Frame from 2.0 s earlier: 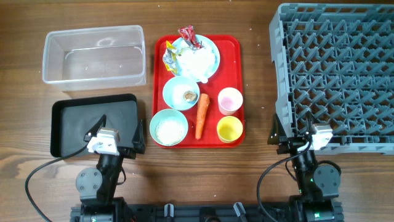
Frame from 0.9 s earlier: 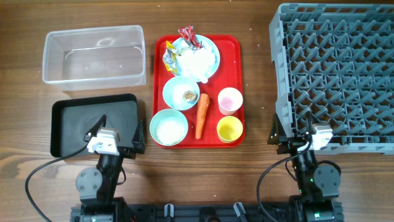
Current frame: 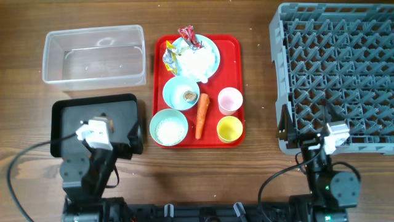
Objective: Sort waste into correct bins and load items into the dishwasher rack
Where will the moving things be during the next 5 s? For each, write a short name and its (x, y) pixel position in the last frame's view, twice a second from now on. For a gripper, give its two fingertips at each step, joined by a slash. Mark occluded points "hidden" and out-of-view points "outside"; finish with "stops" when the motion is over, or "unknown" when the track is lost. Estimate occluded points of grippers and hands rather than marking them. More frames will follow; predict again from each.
light blue bowl: (181, 93) (181, 93) (181, 93) (172, 92) (163, 91) (90, 108) (60, 105) (75, 111) (92, 105) (164, 95) (179, 90)
green bowl: (169, 127) (169, 127) (169, 127) (169, 127) (169, 127) (169, 127) (169, 127) (169, 127) (169, 127) (178, 127) (178, 127)
brown food scrap: (190, 96) (190, 96) (190, 96) (180, 96) (168, 96) hidden hidden hidden (130, 128) (145, 127) (147, 128)
white rice: (170, 131) (170, 131) (170, 131) (170, 131) (170, 131) (170, 131) (170, 131) (170, 131) (170, 131) (178, 131) (178, 131)
black tray bin: (95, 125) (95, 125) (95, 125) (95, 125) (95, 125) (95, 125) (95, 125) (95, 125) (95, 125) (114, 121) (115, 121)
robot's left gripper: (106, 116)/(139, 119) (105, 85)/(137, 82) (158, 85)/(181, 88) (160, 97)/(164, 97) (143, 94)/(143, 94) (71, 132)/(71, 132) (51, 104)/(51, 104) (73, 107)/(73, 107) (69, 101)/(69, 101) (159, 89)/(159, 89) (159, 92)/(171, 89)
robot's right gripper: (284, 106)/(321, 101) (261, 55)/(294, 44) (254, 58)/(283, 53) (251, 61)/(276, 59) (251, 61)/(275, 59) (251, 60)/(276, 59) (249, 63)/(272, 63) stops

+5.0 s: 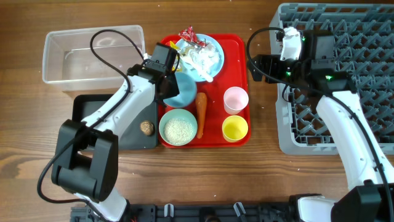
green bowl: (178, 127) (178, 127) (178, 127) (178, 127) (178, 127) (178, 127) (172, 125) (163, 122) (144, 121) (102, 123) (104, 116)
brown food scrap: (147, 128) (147, 128) (145, 128) (137, 130) (134, 131) hidden hidden hidden hidden (134, 131) (134, 131)
white rice: (178, 131) (178, 131) (178, 131) (178, 131) (178, 131) (178, 131) (172, 129) (162, 127) (143, 126) (98, 129) (101, 127)
black tray bin: (115, 121) (115, 121) (113, 122) (105, 123) (102, 123) stops
robot's left gripper: (159, 92)/(171, 89) (133, 111)/(156, 106) (108, 126)/(131, 118) (73, 135)/(100, 122) (80, 107)/(111, 98) (181, 123)/(201, 136) (189, 135)/(196, 139) (191, 137)/(191, 137) (156, 115)/(156, 115) (100, 114)/(100, 114) (105, 110)/(105, 110)

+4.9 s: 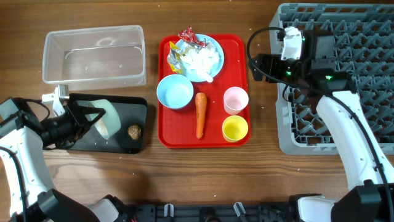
green bowl: (105, 118) (100, 107) (94, 99) (93, 97) (117, 106) (147, 117) (171, 125) stops
carrot: (201, 115) (201, 115) (201, 115) (201, 115) hidden hidden hidden hidden (192, 111) (149, 114) (112, 126)
robot's left gripper: (104, 111)/(104, 111) (101, 99)/(101, 99) (85, 96)/(85, 96) (84, 94)/(84, 94) (95, 97)/(95, 97) (182, 121)/(182, 121) (179, 118)/(200, 126) (195, 103)/(211, 105) (201, 109)/(203, 108) (129, 107)/(132, 105) (103, 125)/(108, 117)

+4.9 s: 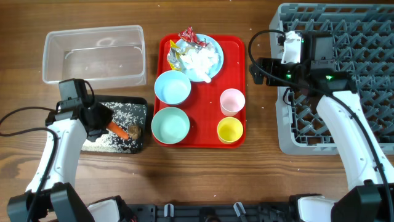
red wrapper: (191, 37) (191, 37) (191, 37) (191, 37) hidden (217, 46) (209, 58) stops
yellow foil wrapper: (175, 55) (175, 55) hidden hidden (178, 60) (185, 67) (122, 56) (98, 63) (96, 66) stops
crumpled white napkin: (201, 59) (201, 59) (201, 59) (201, 59) (201, 59) (201, 60) (135, 43) (127, 49) (129, 54) stops
robot's left gripper: (104, 124)/(107, 121) (100, 120)/(113, 104) (166, 70)/(188, 69) (185, 48)/(207, 52) (184, 41)/(207, 49) (202, 56)/(202, 56) (151, 19)/(152, 19) (92, 42)/(120, 35) (90, 48)/(105, 44) (170, 33)/(197, 39) (199, 56)/(217, 59)
robot's right gripper: (250, 68)/(276, 70) (250, 68)/(276, 69) (255, 60)/(283, 60) (258, 63)/(286, 63) (258, 66)/(286, 66) (258, 66)/(287, 66) (258, 66)/(287, 66) stops

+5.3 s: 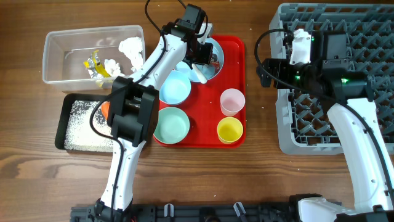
red wrapper: (207, 60) (128, 31) (92, 73) hidden (92, 74) hidden hidden hidden (92, 74) stops
robot's left gripper: (207, 59)/(207, 59) (128, 36)/(128, 35) (84, 68)/(111, 56) (150, 64)/(180, 61) (172, 44)/(203, 46) (130, 41)/(160, 37) (130, 41)/(160, 37) (130, 33)/(161, 28) (149, 36)/(180, 36) (165, 55)/(193, 57) (114, 64)/(142, 52)
robot's right gripper: (258, 69)/(286, 70) (258, 70)/(287, 71) (258, 68)/(287, 68) (257, 66)/(286, 67) (257, 68)/(286, 68) (257, 66)/(286, 66) (257, 68)/(286, 68) (257, 64)/(286, 64) (259, 60)/(287, 61) (246, 78)/(268, 81) (191, 73)/(211, 73)

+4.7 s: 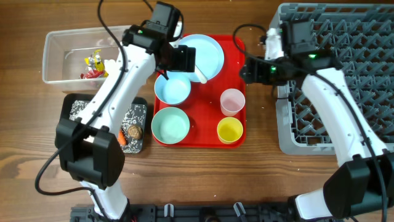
light blue bowl: (172, 88) (172, 88) (174, 89) (184, 72) hidden hidden (315, 28) (296, 38) (295, 38) (295, 38) hidden
green bowl: (171, 125) (171, 125) (171, 125) (172, 125) (172, 125) (172, 125) (172, 125) (172, 125) (173, 125) (178, 121) (254, 77)
robot's left gripper: (167, 64)/(193, 65) (103, 67)/(131, 53) stops
robot's right gripper: (240, 73)/(261, 75) (190, 85)/(207, 85) (186, 91)/(196, 88) (201, 68)/(201, 68) outside (330, 5)/(330, 5) (325, 15)/(326, 15) (279, 37)/(303, 17) (174, 105)/(196, 89) (194, 128)/(197, 125) (252, 64)/(253, 64)

